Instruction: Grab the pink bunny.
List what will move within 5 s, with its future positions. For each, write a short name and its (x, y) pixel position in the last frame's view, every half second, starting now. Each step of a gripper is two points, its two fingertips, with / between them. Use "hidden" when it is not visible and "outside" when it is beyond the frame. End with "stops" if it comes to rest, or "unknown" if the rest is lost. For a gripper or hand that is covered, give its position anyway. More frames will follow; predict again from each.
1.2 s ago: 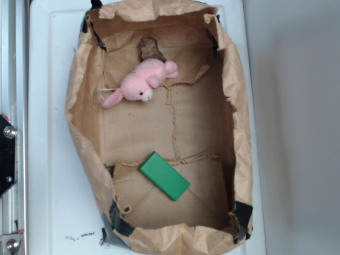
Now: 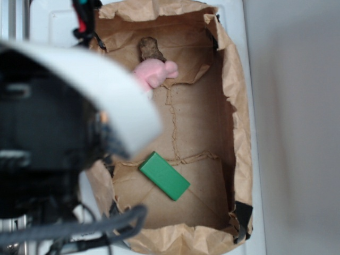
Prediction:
pink plush bunny: (142, 81) (142, 81) (142, 81) (142, 81) (142, 81) (142, 81) (142, 81) (143, 85) (147, 96) (148, 95) (143, 95)
robot's right gripper: (67, 112)/(78, 197) (93, 94)/(108, 171) (105, 81)/(116, 146) (130, 72)/(141, 130) (136, 53)/(151, 107) (130, 56)/(155, 100) (130, 58)/(156, 99) (130, 58)/(157, 100) (142, 69)/(165, 107) (148, 75)/(168, 109) (142, 77)/(156, 104)

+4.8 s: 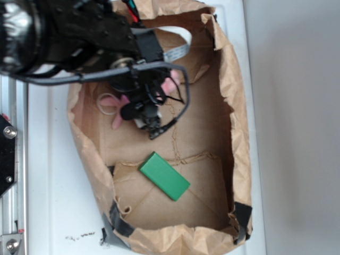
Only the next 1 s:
robot's right gripper: (147, 80)/(163, 106) (136, 73)/(149, 104) (149, 87)/(161, 124)

